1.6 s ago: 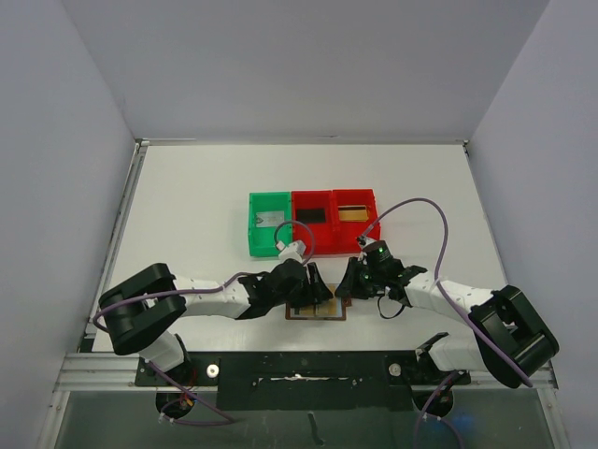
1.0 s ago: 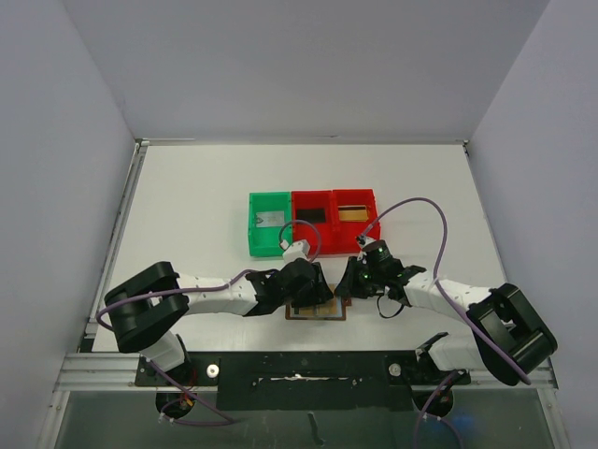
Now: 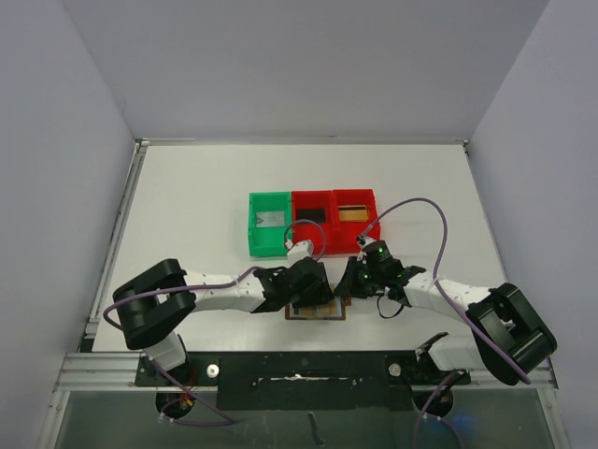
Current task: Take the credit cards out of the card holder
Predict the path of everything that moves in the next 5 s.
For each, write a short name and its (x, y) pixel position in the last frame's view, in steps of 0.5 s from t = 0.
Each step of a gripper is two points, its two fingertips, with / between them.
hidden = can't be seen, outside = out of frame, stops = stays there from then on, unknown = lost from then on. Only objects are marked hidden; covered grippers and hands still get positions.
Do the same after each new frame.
robot's left gripper: (318, 299)/(332, 297) (319, 299)/(327, 297) (318, 300)/(321, 299) (319, 300)/(319, 300) (317, 300)/(317, 300) (313, 300)/(313, 300) (313, 301)/(313, 301) (312, 301)/(312, 301) (309, 302)/(309, 302) (311, 302)/(311, 302) (311, 301)/(316, 299)
robot's right gripper: (335, 293)/(336, 293) (335, 293)/(335, 293) (334, 293)/(335, 293) (334, 293)/(335, 293) (334, 293)/(335, 293) (334, 293)/(335, 293) (322, 294)/(325, 294) (326, 299)/(328, 299) stops

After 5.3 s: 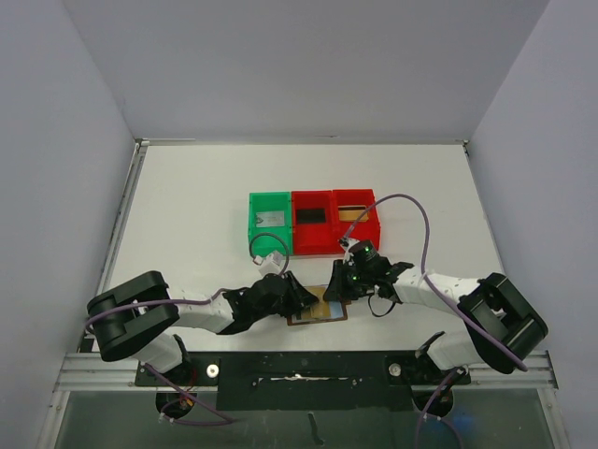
brown card holder: (318, 304) (318, 304) (318, 304) (318, 304) (319, 304) (323, 302) (327, 301) (331, 303) stops
gold credit card: (310, 303) (306, 303) (305, 303) (305, 303) (303, 301) (298, 297) (292, 295) (289, 298) (293, 295) (291, 280) (293, 273)
robot's left gripper: (313, 302)/(318, 300) (313, 301)/(313, 301) (307, 302)/(307, 302) (306, 304)/(308, 303) (313, 305)/(315, 304) (308, 298)/(308, 298) (293, 297)/(293, 297) (291, 300)/(291, 300) (295, 299)/(295, 299) (287, 281)/(287, 281) (295, 275)/(295, 275)
robot's right gripper: (324, 299)/(326, 299) (325, 298)/(327, 298) (327, 294)/(330, 295) (320, 299)/(323, 299) (318, 300)/(320, 300) (326, 297)/(328, 297) (317, 288)/(320, 288) (324, 299)/(327, 299) (327, 289)/(337, 289) (325, 257)/(340, 259) (313, 258)/(319, 258)

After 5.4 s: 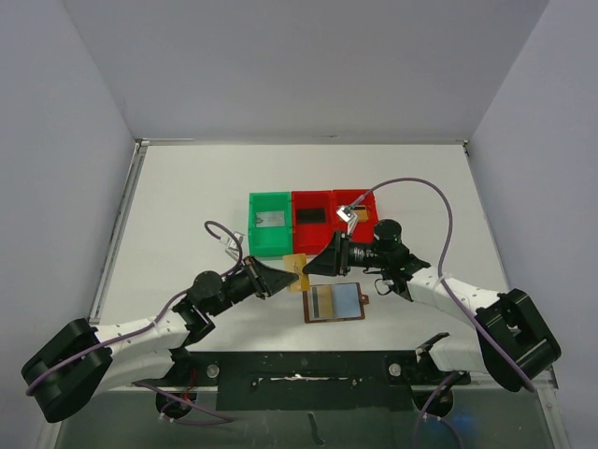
gold credit card: (296, 272) (297, 271) (298, 270) (299, 270) (304, 269) (333, 243) (351, 222) (351, 216) hidden hidden hidden
robot's left gripper: (298, 275)/(298, 275) (298, 273)/(298, 273) (297, 273)/(297, 273) (297, 272)/(297, 272) (300, 273)/(300, 273) (284, 273)/(292, 271) (275, 281)/(288, 279) (273, 283)/(287, 281) (266, 284)/(281, 282) (264, 284)/(279, 281) (262, 285)/(277, 282)
robot's right gripper: (303, 269)/(306, 269) (303, 267)/(303, 267) (304, 266)/(304, 266) (303, 268)/(304, 267) (302, 270)/(302, 270) (329, 239)/(329, 239) (368, 222)/(368, 222) (362, 219)/(362, 219) (356, 212)/(356, 212) (351, 206)/(352, 206) (350, 208)/(350, 206)

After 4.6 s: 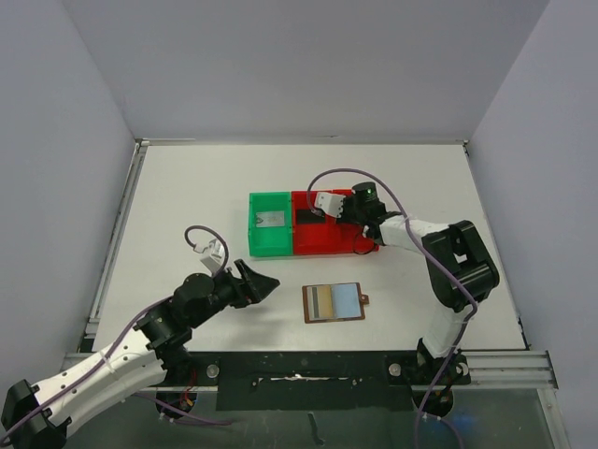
robot's left gripper: (263, 284)/(278, 281) (262, 285)/(277, 282) (263, 287)/(278, 284) (268, 293)/(283, 290) (270, 295)/(285, 292) (272, 297)/(288, 295) (276, 292)/(292, 289) (283, 286)/(298, 282) (292, 291)/(309, 288) stops
robot's right gripper: (351, 206)/(351, 205) (350, 209)/(351, 205) (349, 212)/(351, 204) (349, 216)/(351, 204) (346, 217)/(350, 202) (348, 209)/(354, 192) (347, 197)/(366, 178) (341, 235)/(362, 235) (327, 272)/(344, 279) (325, 290)/(338, 295) (324, 299)/(332, 302)

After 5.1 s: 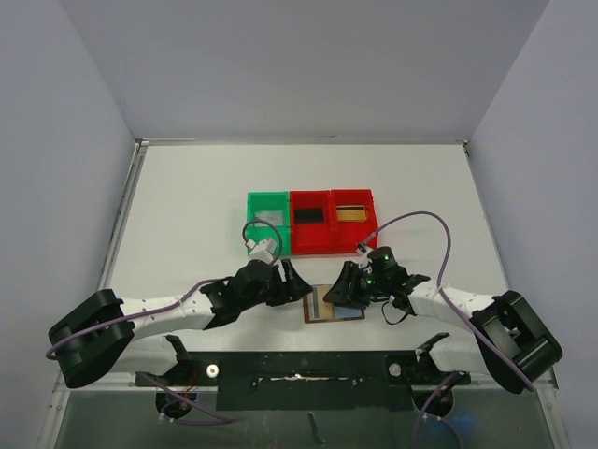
gold card with black stripe: (320, 302) (320, 302) (320, 302) (319, 301) (321, 302) (323, 301) (323, 301) (323, 301) (331, 296) (328, 299) (309, 302)
robot's left gripper: (296, 292)/(312, 289) (311, 290)/(322, 289) (315, 298)/(325, 298) (312, 298)/(322, 298) (307, 301)/(318, 302) (305, 303)/(314, 303) (306, 302)/(314, 303) (308, 302)/(315, 303) (307, 302)/(313, 303) (303, 300)/(309, 301) (289, 298)/(298, 298)
robot's right gripper: (325, 300)/(332, 303) (328, 303)/(330, 304) (327, 302)/(330, 304) (328, 303)/(328, 303) (330, 303)/(330, 303) (334, 303)/(334, 303) (335, 301)/(337, 302) (330, 300)/(332, 301) (339, 296)/(339, 296) (338, 298)/(338, 298) (318, 302)/(318, 302)

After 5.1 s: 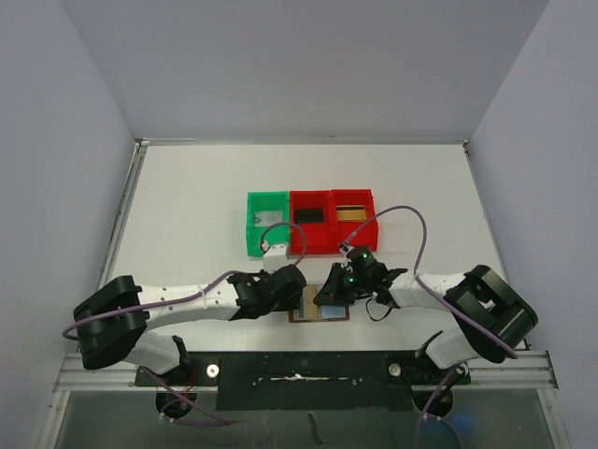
gold card with black stripe: (306, 302) (302, 299) (314, 296) stops
robot's left gripper: (288, 299)/(298, 298) (290, 302)/(296, 302) (293, 301)/(298, 301) (293, 301)/(298, 301) (301, 294)/(308, 294) (312, 295)/(316, 295) (309, 298)/(311, 298) stops
robot's right gripper: (315, 302)/(315, 302) (310, 298)/(310, 298) (322, 295)/(322, 295) (327, 295)/(327, 295) (329, 296)/(329, 296) (329, 296)/(329, 296) (325, 294)/(328, 296) (321, 293)/(324, 295) (320, 294)/(320, 294) (326, 297)/(328, 298) (321, 297)/(323, 298)

